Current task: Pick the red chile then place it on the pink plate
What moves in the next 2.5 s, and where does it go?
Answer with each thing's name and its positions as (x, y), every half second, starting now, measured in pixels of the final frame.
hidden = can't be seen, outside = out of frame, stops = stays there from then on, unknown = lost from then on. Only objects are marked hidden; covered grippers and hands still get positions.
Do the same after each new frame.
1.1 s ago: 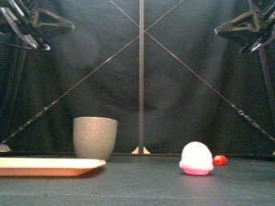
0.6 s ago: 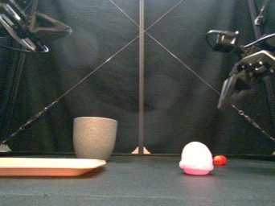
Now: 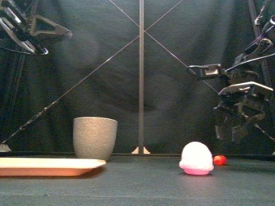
robot's right gripper: (227, 127) (217, 139) (220, 144) (216, 150) (210, 144) (205, 143)

